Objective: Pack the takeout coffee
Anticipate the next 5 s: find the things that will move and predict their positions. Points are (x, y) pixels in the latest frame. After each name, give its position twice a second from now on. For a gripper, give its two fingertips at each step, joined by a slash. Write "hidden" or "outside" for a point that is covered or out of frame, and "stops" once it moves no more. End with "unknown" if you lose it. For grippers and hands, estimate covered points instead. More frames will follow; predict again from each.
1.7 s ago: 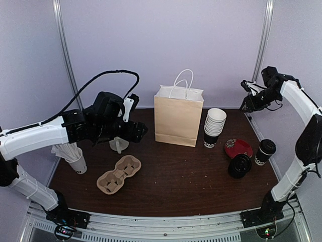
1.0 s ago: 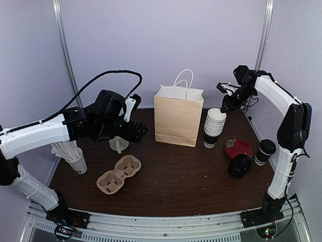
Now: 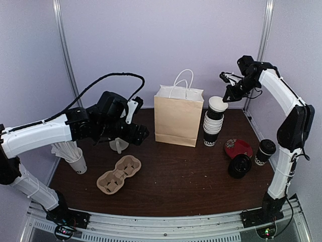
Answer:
black and white paper cup: (216, 110) (219, 101) (215, 107) (200, 135) (185, 162) (180, 169) stops
robot's left gripper: (131, 126)/(148, 134) (133, 124)/(149, 133) (128, 107)/(145, 118) (122, 112)/(139, 122) (121, 113)/(139, 123) (122, 115)/(139, 125) (122, 118)/(139, 128) (122, 119)/(139, 128) (132, 123)/(147, 133) (136, 121)/(150, 132) (136, 121)/(150, 132)
robot's right gripper: (225, 101)/(225, 101) (230, 93)/(230, 93) (216, 110)/(216, 110) (186, 152)/(186, 152) (183, 155)/(183, 155) (182, 158)/(182, 158) (180, 158)/(181, 155) (201, 147)/(203, 141) (246, 153)/(251, 147) (248, 159)/(253, 153) (246, 158)/(250, 154)

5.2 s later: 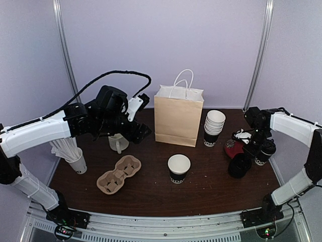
black plastic lid: (242, 161) (245, 156) (230, 130) (212, 108) (207, 105) (207, 106) (198, 112) (188, 130) (178, 152) (178, 157) (180, 159)
robot's left gripper: (136, 121)/(150, 132) (136, 121)/(150, 132) (154, 118)/(167, 136) (187, 96)/(199, 121) (195, 93)/(207, 117) (200, 97)/(208, 116) (195, 101)/(203, 119) (172, 132)/(177, 148) (173, 145)/(178, 159) (173, 149)/(178, 163) (176, 151)/(181, 165)
robot's right gripper: (246, 158)/(248, 156) (248, 152)/(249, 152) (230, 127)/(230, 127) (208, 106)/(208, 106) (204, 107)/(204, 107) (203, 108)/(202, 108) (211, 113)/(211, 113) (222, 131)/(227, 126) (218, 142)/(223, 138) stops

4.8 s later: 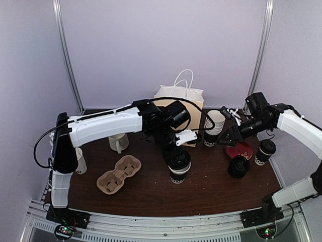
robot's left gripper: (176, 151)/(181, 165) (175, 151)/(180, 165) (175, 154)/(180, 168) (175, 154)/(181, 171) (174, 144)/(180, 164) (153, 147)/(165, 153) (161, 152)/(171, 154) (162, 155)/(171, 156) (163, 156)/(172, 158) (160, 156)/(169, 157) (160, 160)/(169, 161)
robot's right gripper: (217, 143)/(222, 139) (217, 143)/(222, 139) (217, 144)/(222, 140) (216, 144)/(221, 141) (216, 144)/(221, 141) (202, 155)/(206, 155) (192, 157)/(195, 158) (190, 159)/(193, 160) stops

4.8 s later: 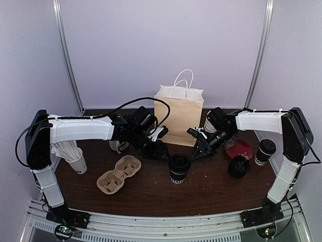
robot's left gripper: (160, 159)/(169, 160) (160, 160)/(169, 161) (163, 160)/(170, 160) (162, 149)/(172, 150) (164, 152)/(171, 153) (166, 155)/(173, 155) (167, 156)/(174, 155) (165, 157)/(171, 157) (165, 157)/(171, 157) (165, 157)/(171, 157) (164, 160)/(170, 160)
robot's right gripper: (189, 159)/(193, 160) (189, 161)/(193, 162) (190, 160)/(193, 160) (191, 153)/(195, 153) (196, 168)/(200, 167) (187, 169)/(191, 169) (189, 169)/(194, 167) (191, 166)/(197, 164) (190, 170)/(196, 168) stops

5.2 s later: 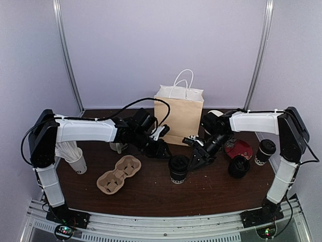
black and white paper cup: (179, 169) (178, 169) (178, 169) (178, 169) (178, 168) (179, 167) (179, 167) (179, 167) (181, 166) (183, 165) (186, 163)
black plastic lid: (179, 163) (179, 163) (178, 163) (178, 163) (178, 163) (179, 161) (179, 161) (179, 161) (181, 160) (184, 158) (187, 156)
robot's left gripper: (165, 158)/(170, 159) (161, 159)/(169, 160) (163, 152)/(172, 154) (167, 159)/(174, 160) (167, 158)/(174, 160) (166, 135)/(176, 140) (132, 100)/(148, 115) (125, 108)/(142, 122) stops
robot's right gripper: (189, 169)/(195, 169) (191, 161)/(196, 158) (191, 165)/(195, 163) (189, 167)/(193, 167) (189, 165)/(194, 165) (194, 147)/(196, 142) (200, 137)/(202, 122) (185, 162)/(182, 144) (183, 167)/(180, 151) (181, 169)/(179, 155) (188, 164)/(187, 150)

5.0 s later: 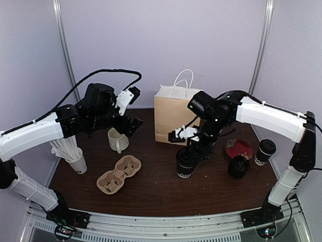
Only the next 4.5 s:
black and white paper cup: (186, 163) (217, 164) (247, 164) (263, 170) (259, 168) stops
black plastic lid: (187, 156) (219, 157) (250, 157) (266, 163) (263, 161) (263, 162) stops
brown paper bag: (178, 116) (178, 116) (178, 116) (178, 116) (178, 116) (178, 116) (178, 116) (178, 116) (178, 119) (180, 137)
robot's left gripper: (125, 108)/(142, 122) (126, 110)/(143, 124) (127, 111)/(143, 126) (128, 111)/(145, 126) (129, 113)/(145, 128) (130, 114)/(145, 129) (131, 109)/(146, 123) (133, 111)/(147, 123) (132, 114)/(147, 125) (119, 114)/(134, 125)
robot's right gripper: (190, 162)/(189, 148) (234, 140)/(237, 129) (263, 144)/(270, 135) (263, 167)/(269, 157) (259, 163)/(265, 155) (258, 166)/(266, 155) (252, 136)/(257, 127) (198, 102)/(203, 94) (179, 90)/(179, 90) (176, 106)/(176, 106)

